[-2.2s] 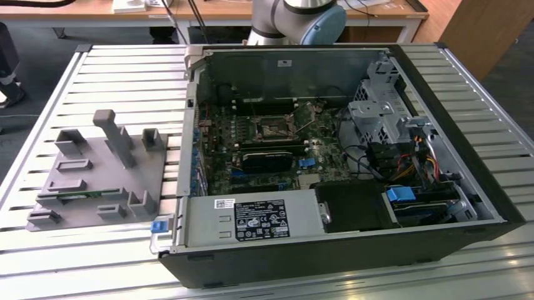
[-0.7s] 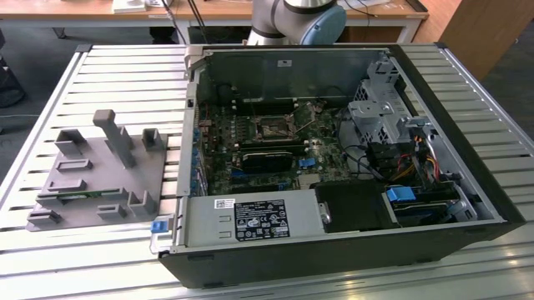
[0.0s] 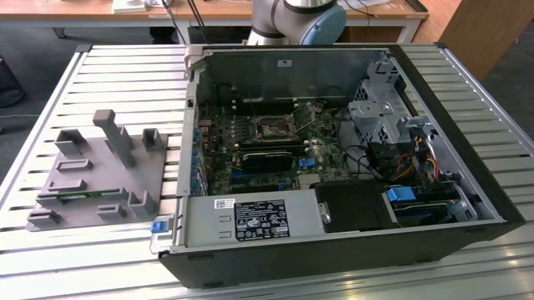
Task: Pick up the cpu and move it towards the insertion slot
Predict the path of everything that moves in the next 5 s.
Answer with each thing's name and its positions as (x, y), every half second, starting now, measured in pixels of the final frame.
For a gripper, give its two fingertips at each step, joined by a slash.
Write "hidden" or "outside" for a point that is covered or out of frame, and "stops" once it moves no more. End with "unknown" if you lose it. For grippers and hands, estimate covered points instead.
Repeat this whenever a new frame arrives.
square silver CPU: hidden hidden hidden (0, 71) (0, 69) (3, 68) (9, 66) (16, 65) (23, 63) (31, 62) (38, 61)
gripper: outside outside (3, 69)/outside (11, 68)/outside (17, 68)/outside (23, 67)/outside (30, 65)/outside (37, 63)/outside (44, 62)/(7, 62) (51, 61)/(14, 62) (59, 61)/(22, 61)

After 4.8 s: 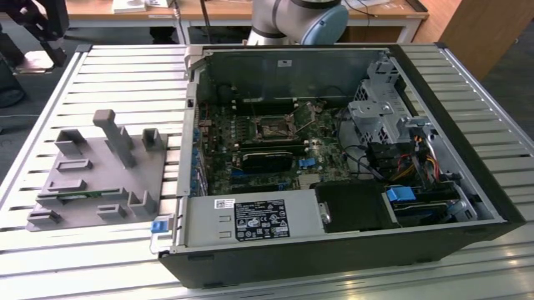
square silver CPU: (35, 62) (42, 61) (49, 61) (56, 60) (64, 59) (70, 58) (76, 58) (81, 58) (87, 57) (92, 57) (97, 56)
gripper: (55, 61)/(19, 61) (63, 60)/(27, 61) (70, 60)/(34, 60) (77, 59)/(41, 60) (83, 59)/(48, 59) (90, 58)/(54, 58) (95, 57)/(60, 58) (100, 57)/(65, 57) (105, 56)/(70, 57) (110, 56)/(75, 56) (115, 55)/(80, 56)

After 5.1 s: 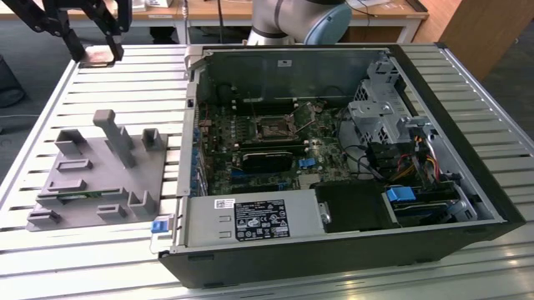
square silver CPU: (98, 56) (102, 55) (107, 55) (113, 54) (117, 54) (122, 53) (128, 52) (132, 52) (137, 51) (142, 51) (147, 50)
gripper: (115, 55)/(81, 56) (120, 55)/(86, 55) (125, 54)/(91, 54) (130, 53)/(96, 54) (135, 53)/(101, 53) (140, 52)/(106, 53) (145, 52)/(111, 52) (149, 51)/(116, 51) (154, 51)/(121, 51) (159, 50)/(126, 50) (163, 49)/(131, 50)

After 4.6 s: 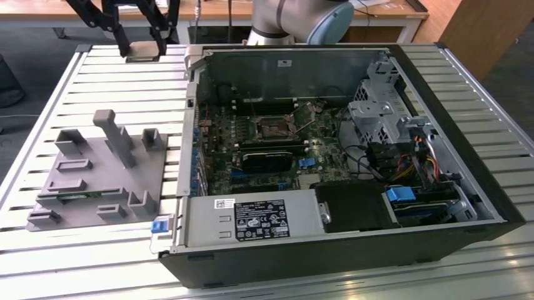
square silver CPU: (143, 51) (148, 50) (153, 48) (158, 47) (163, 46) (168, 46) (173, 46) (177, 45) (181, 45) (185, 44) (189, 44)
gripper: (160, 50)/(127, 50) (164, 49)/(132, 49) (169, 47)/(137, 47) (175, 46)/(143, 46) (180, 45)/(148, 46) (184, 45)/(153, 45) (189, 45)/(158, 45) (193, 44)/(162, 45) (197, 44)/(166, 44) (201, 44)/(170, 44) (204, 44)/(174, 44)

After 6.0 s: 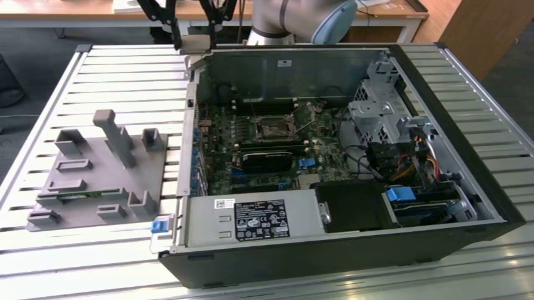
square silver CPU: (195, 44) (199, 44) (204, 43) (208, 43) (212, 43) (215, 42) (219, 42) (222, 42) (227, 41) (231, 40) (236, 39)
gripper: (211, 43)/(180, 44) (214, 43)/(184, 43) (217, 43)/(187, 43) (222, 43)/(191, 43) (227, 43)/(197, 43) (230, 42)/(200, 42) (232, 42)/(203, 42) (237, 41)/(207, 42) (241, 41)/(212, 41) (247, 41)/(218, 41) (251, 39)/(222, 39)

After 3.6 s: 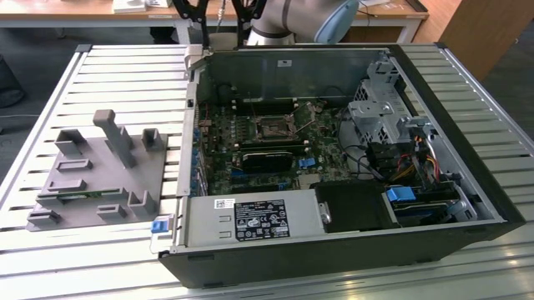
square silver CPU: (223, 42) (227, 41) (232, 40) (237, 39) (241, 38) (244, 35) (248, 34) (253, 33) (257, 32) (262, 32) (266, 32)
gripper: (237, 41)/(208, 42) (243, 41)/(213, 41) (248, 40)/(219, 40) (251, 39)/(222, 39) (255, 38)/(226, 38) (258, 36)/(230, 36) (261, 33)/(233, 33) (265, 32)/(238, 32) (271, 31)/(244, 31) (275, 32)/(248, 31) (279, 32)/(252, 31)

